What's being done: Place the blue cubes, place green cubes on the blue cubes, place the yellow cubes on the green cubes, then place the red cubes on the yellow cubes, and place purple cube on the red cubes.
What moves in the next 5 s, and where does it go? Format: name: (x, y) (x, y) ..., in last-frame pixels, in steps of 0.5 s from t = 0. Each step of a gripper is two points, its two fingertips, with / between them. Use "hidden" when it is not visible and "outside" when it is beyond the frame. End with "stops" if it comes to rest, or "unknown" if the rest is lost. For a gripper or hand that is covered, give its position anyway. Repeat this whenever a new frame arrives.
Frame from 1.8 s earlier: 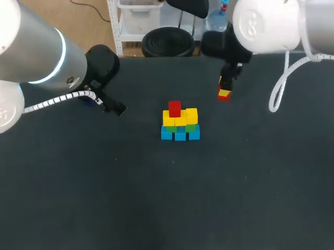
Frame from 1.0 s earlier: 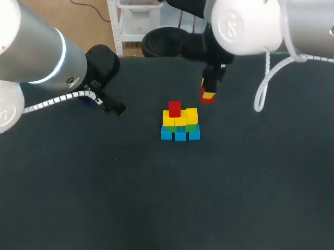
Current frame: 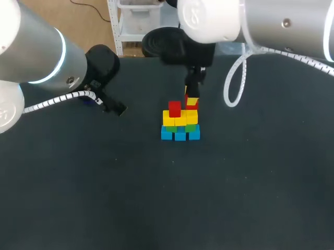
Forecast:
red cube: (192, 102) (189, 105) (189, 108) (187, 109) stops
robot's right gripper: (191, 104)/(189, 97) (189, 107)/(187, 100) (188, 110)/(187, 103) (187, 111)/(185, 105) (186, 112)/(185, 106) (187, 113)/(185, 105) (188, 118)/(183, 99) (191, 117)/(187, 98) (190, 115)/(187, 104) stops

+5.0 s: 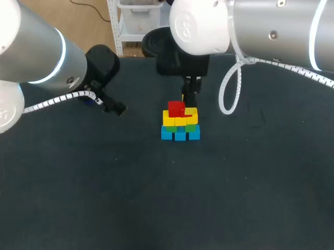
robot's left gripper: (101, 86)/(122, 108) (101, 86)/(122, 108) (101, 86)/(122, 108) (101, 86)/(122, 108) (101, 86)/(122, 108) (101, 86)/(122, 108) (101, 86)/(122, 108) (93, 85)/(110, 109) (94, 82)/(104, 105) (97, 82)/(105, 106) (91, 81)/(89, 108)
robot's right gripper: (189, 113)/(187, 105) (189, 116)/(185, 102) (197, 97)/(194, 77) (210, 92)/(209, 67) (225, 87)/(229, 61) (236, 88)/(243, 60) stops

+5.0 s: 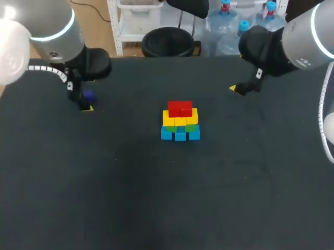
purple cube: (89, 97) (89, 97) (89, 97) (89, 97) (89, 97) (89, 96) (91, 91) (95, 81) (107, 73) (113, 71) (130, 74)
robot's left gripper: (91, 81)/(89, 108) (92, 77)/(91, 101) (85, 75)/(84, 97) (88, 77)/(87, 96) (87, 81)/(87, 98) (88, 86)/(88, 99) (89, 90)/(88, 96) (96, 77)/(95, 83) (108, 68)/(108, 73) (116, 64)/(115, 72) (118, 68)/(116, 77)

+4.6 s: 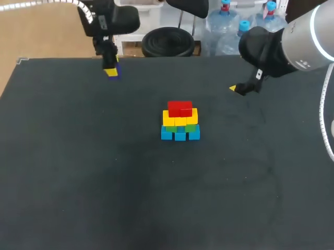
purple cube: (114, 71) (134, 75) (153, 79) (172, 83) (175, 87) (177, 88) (181, 90) (183, 91) (182, 92) (181, 94) (180, 91)
robot's left gripper: (115, 66)/(113, 73) (125, 70)/(123, 80) (155, 78)/(150, 86) (178, 79)/(173, 86) (174, 84)/(171, 90) (182, 84)/(179, 91) (180, 85)/(177, 91) (187, 88)/(184, 94) (183, 87)/(181, 92) (180, 91)/(178, 97) (181, 87)/(178, 93)

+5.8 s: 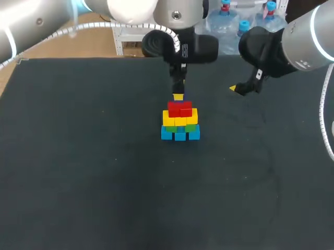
purple cube: (180, 95) (186, 95) (186, 95) (181, 93) (179, 94) (182, 98) (184, 101) (182, 101) stops
robot's left gripper: (180, 89)/(179, 97) (188, 90)/(186, 98) (187, 89)/(186, 97) (184, 92)/(182, 99) (176, 86)/(178, 93) (181, 93)/(182, 100) (185, 95)/(185, 103) (182, 96)/(182, 104) stops

